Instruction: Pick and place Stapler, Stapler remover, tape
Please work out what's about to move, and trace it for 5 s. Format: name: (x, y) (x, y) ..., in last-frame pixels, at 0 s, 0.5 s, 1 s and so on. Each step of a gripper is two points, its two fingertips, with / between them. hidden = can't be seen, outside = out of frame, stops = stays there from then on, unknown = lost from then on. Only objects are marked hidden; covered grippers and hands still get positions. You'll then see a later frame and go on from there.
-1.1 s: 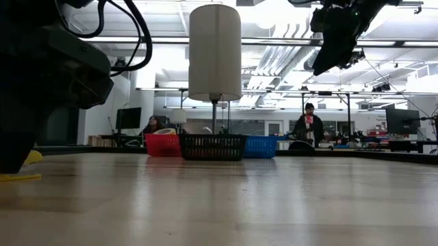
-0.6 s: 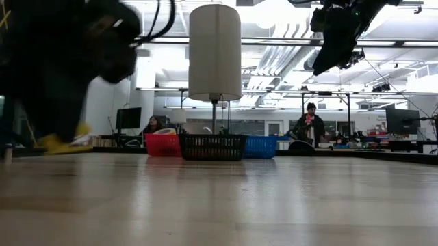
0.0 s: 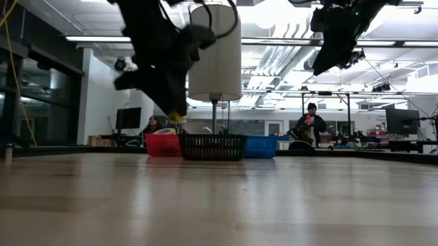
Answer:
yellow stapler: (176, 117) (189, 122) (194, 120) (197, 127) hidden hidden hidden hidden hidden hidden hidden
robot's left gripper: (176, 116)/(181, 114) (188, 123)/(193, 122) (193, 122)/(195, 122) (197, 129)/(197, 130) (197, 134)/(196, 137) (181, 124)/(178, 127) (152, 88)/(150, 88) (130, 53)/(131, 49) (117, 68)/(119, 56) (117, 79)/(120, 66) (124, 80)/(128, 65)
robot's right gripper: (314, 69)/(314, 75) (314, 69)/(315, 75) (313, 72)/(317, 77) (313, 73)/(318, 78) (312, 73)/(318, 78) (314, 74)/(319, 79) (313, 74)/(319, 78) (300, 65)/(304, 73) (284, 62)/(285, 76) (309, 51)/(307, 66) (312, 48)/(311, 60)

